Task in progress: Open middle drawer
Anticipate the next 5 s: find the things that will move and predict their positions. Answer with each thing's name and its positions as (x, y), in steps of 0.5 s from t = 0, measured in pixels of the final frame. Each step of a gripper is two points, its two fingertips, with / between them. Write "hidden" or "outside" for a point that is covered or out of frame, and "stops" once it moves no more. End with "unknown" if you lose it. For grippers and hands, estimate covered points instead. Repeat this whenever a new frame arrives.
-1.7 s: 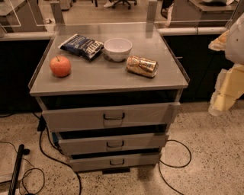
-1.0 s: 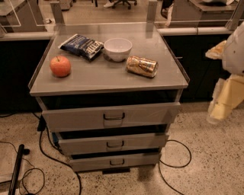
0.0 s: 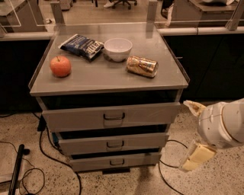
robot gripper: (184, 102)/(182, 169) (174, 109)/(173, 173) (163, 116)/(163, 176) (161, 120)/(161, 174) (159, 123)/(158, 173) (158, 125)/(156, 171) (156, 125)/(153, 171) (153, 128)/(151, 169) (151, 130)/(150, 169) (149, 130)/(149, 168) (150, 127)/(148, 165)

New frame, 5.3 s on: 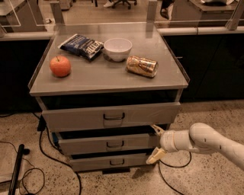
grey drawer with black handle: (114, 142) (114, 142) (114, 142) (114, 142) (114, 142) (114, 144) (113, 149) (114, 151) (113, 152) stops
robot gripper: (151, 125)/(147, 163) (148, 128)/(145, 165) (145, 129)/(143, 165) (144, 129)/(141, 162) (143, 129)/(139, 160) (142, 133)/(138, 153) (140, 142)/(139, 150) (141, 146)/(140, 154) (141, 148)/(141, 156) (142, 149)/(141, 157) (142, 150)/(141, 158)

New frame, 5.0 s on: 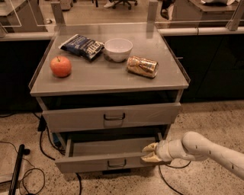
grey drawer with black handle: (114, 153) (114, 153) (114, 153) (114, 155) (114, 161) (114, 161) (114, 160) (114, 160) (114, 161) (114, 163) (114, 165)
robot gripper: (142, 150)/(141, 158) (143, 146)/(142, 160) (147, 138)/(143, 169) (146, 149)/(145, 167) (150, 163)/(149, 172) (150, 163)/(149, 171) (150, 163)/(149, 171) (150, 158)/(149, 172) (153, 159)/(151, 174) (156, 163)/(155, 176) (160, 167)/(159, 177)

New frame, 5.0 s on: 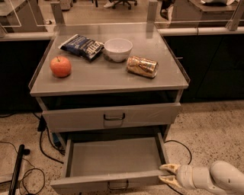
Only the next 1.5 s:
robot gripper: (160, 167)/(159, 177) (161, 165)/(159, 180) (163, 163)/(160, 184) (164, 162)/(160, 186)

